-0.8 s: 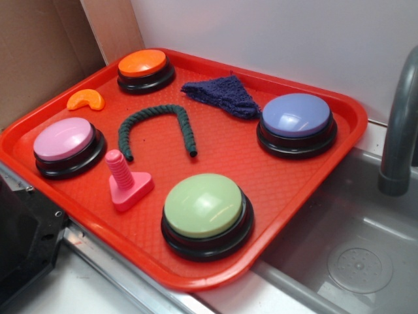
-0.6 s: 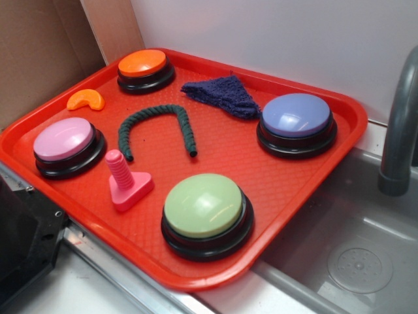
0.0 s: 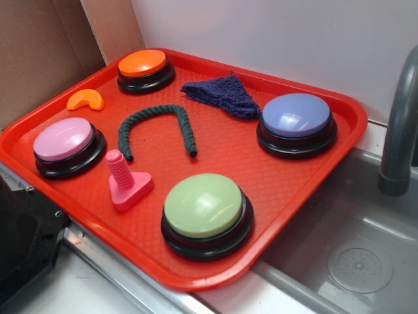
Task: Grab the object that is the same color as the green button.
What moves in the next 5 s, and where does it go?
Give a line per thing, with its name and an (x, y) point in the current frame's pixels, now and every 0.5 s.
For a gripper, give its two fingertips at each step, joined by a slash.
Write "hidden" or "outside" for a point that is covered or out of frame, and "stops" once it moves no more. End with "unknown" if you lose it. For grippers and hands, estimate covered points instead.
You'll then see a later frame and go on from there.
dark green rope: (157, 123) (157, 123) (157, 123) (157, 123) (157, 123) (157, 123) (157, 123) (157, 123) (157, 123) (152, 120) (147, 96)
black robot gripper: outside outside outside outside (48, 60)/(115, 48) (87, 66)/(148, 53) (126, 72)/(181, 59) (150, 91)/(205, 84) (163, 120)/(216, 121) (147, 130)/(185, 133) (123, 87)/(152, 89)

